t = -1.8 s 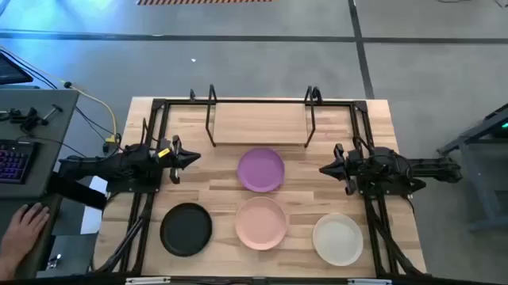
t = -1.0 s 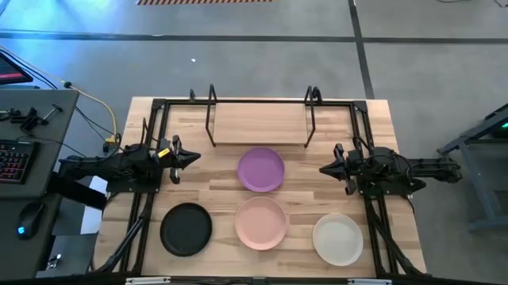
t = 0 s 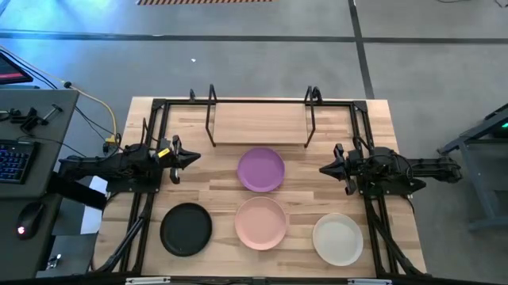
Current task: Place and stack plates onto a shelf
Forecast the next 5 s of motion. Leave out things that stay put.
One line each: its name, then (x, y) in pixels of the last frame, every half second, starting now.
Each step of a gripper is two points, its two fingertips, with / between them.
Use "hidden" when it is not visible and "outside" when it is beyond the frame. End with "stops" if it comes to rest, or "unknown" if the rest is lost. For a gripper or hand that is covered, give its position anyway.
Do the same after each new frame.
robot's right gripper: (320, 171)/(320, 171) (320, 171)/(320, 171) (320, 171)/(320, 171) (320, 171)/(320, 171) (320, 171)/(320, 171) (320, 171)/(320, 171) (329, 160)/(329, 160) (342, 142)/(341, 141) (336, 202)/(336, 196) (334, 212)/(338, 205) (330, 219)/(334, 213)

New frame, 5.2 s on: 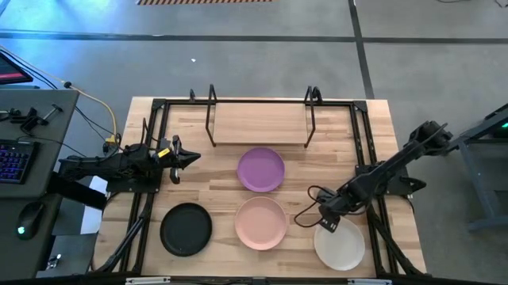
white plate: (340, 244) (340, 244) (340, 244) (340, 244) (337, 241) (305, 229) (269, 155) (262, 122) (271, 116) (274, 124) (274, 124)
robot's right gripper: (328, 219)/(331, 213) (333, 219)/(333, 211) (332, 220)/(331, 212) (335, 222)/(334, 214) (334, 217)/(334, 217) (310, 202)/(310, 202) (271, 129)/(271, 129) (283, 109)/(283, 109) (288, 106)/(288, 106) (290, 109)/(293, 107) (268, 108)/(275, 104)

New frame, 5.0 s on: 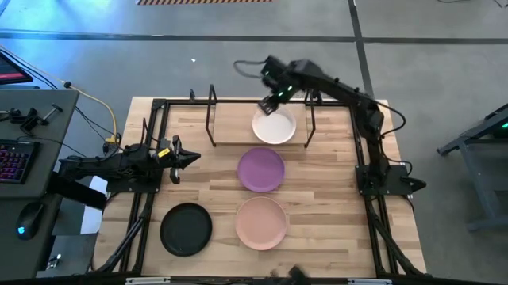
white plate: (274, 124) (274, 124) (274, 124) (275, 124) (284, 122) stops
robot's left gripper: (201, 156)/(201, 156) (201, 156)/(201, 156) (201, 156)/(201, 156) (201, 156)/(201, 156) (201, 156)/(201, 156) (201, 156)/(201, 156) (201, 156)/(201, 156) (201, 156)/(201, 156) (201, 156)/(201, 156) (201, 156)/(201, 156) (195, 145)/(195, 145)
robot's right gripper: (268, 108)/(275, 104) (250, 129)/(250, 129) (248, 122)/(248, 122) (252, 123)/(252, 123) (264, 122)/(264, 122) (261, 118)/(261, 118) (263, 119)/(263, 119) (280, 146)/(280, 146) (293, 159)/(293, 159) (298, 156)/(298, 156) (299, 150)/(299, 150)

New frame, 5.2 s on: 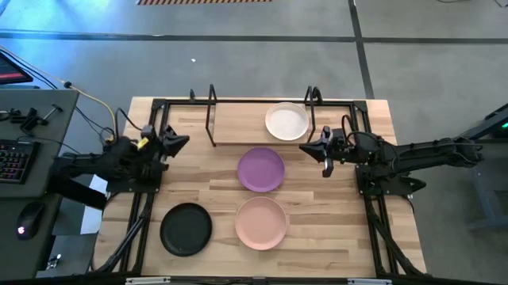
black plate: (186, 230) (186, 230) (186, 230) (186, 230) (186, 230) (186, 229) (187, 229) (195, 235) (232, 177) (252, 118) (246, 119)
robot's left gripper: (190, 137)/(190, 138) (197, 131)/(195, 141) (203, 161)/(203, 168) (183, 193)/(183, 201) (186, 199)/(187, 206) (186, 199)/(186, 206) (188, 202)/(189, 208) (192, 211)/(192, 211) (242, 139)/(242, 139) (232, 104)/(232, 104) (230, 106)/(230, 106)

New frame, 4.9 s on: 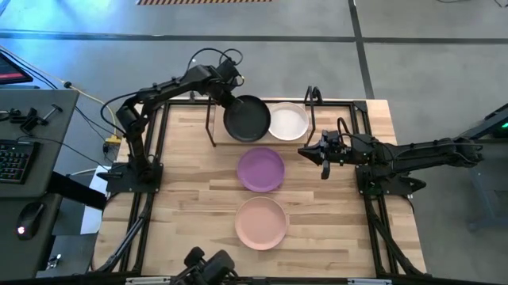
black plate: (247, 119) (244, 119) (243, 121) (241, 122) (240, 121) stops
robot's left gripper: (230, 106)/(230, 106) (227, 105)/(227, 106) (226, 106)/(227, 106) (225, 104)/(229, 107) (238, 88)/(241, 91) (227, 101)/(227, 101) (207, 99)/(207, 99) (207, 98)/(207, 98) (207, 98)/(207, 98) (205, 97)/(205, 97) (201, 105)/(201, 105)
robot's right gripper: (298, 151)/(298, 151) (298, 151)/(298, 151) (298, 151)/(298, 151) (298, 151)/(298, 151) (300, 142)/(300, 142) (329, 97)/(329, 97) (323, 115)/(323, 115) (312, 120)/(312, 120) (308, 120)/(308, 120) (319, 113)/(319, 113) (310, 121)/(310, 121)

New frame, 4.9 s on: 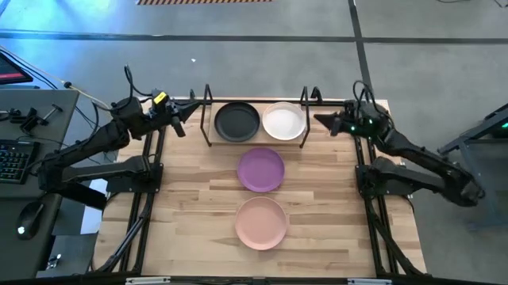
purple plate: (260, 169) (260, 169) (260, 169) (260, 169) (260, 169) (261, 169) (259, 180) (252, 156) (240, 120) stops
pink plate: (261, 223) (261, 223) (261, 223) (261, 223) (261, 223) (261, 223) (263, 237) stops
robot's left gripper: (200, 102)/(200, 102) (204, 122)/(204, 122) (204, 121)/(204, 121) (204, 121)/(204, 121) (204, 121)/(204, 121) (204, 121)/(204, 121) (204, 120)/(204, 120) (203, 118)/(203, 118) stops
robot's right gripper: (314, 116)/(314, 116) (301, 140)/(301, 140) (289, 145)/(289, 145) (282, 183)/(288, 180) (280, 172)/(290, 171) (280, 174)/(285, 174) (279, 172)/(279, 172) (275, 152)/(275, 152) (262, 114)/(262, 114) (257, 112)/(257, 112) (255, 114)/(255, 114)

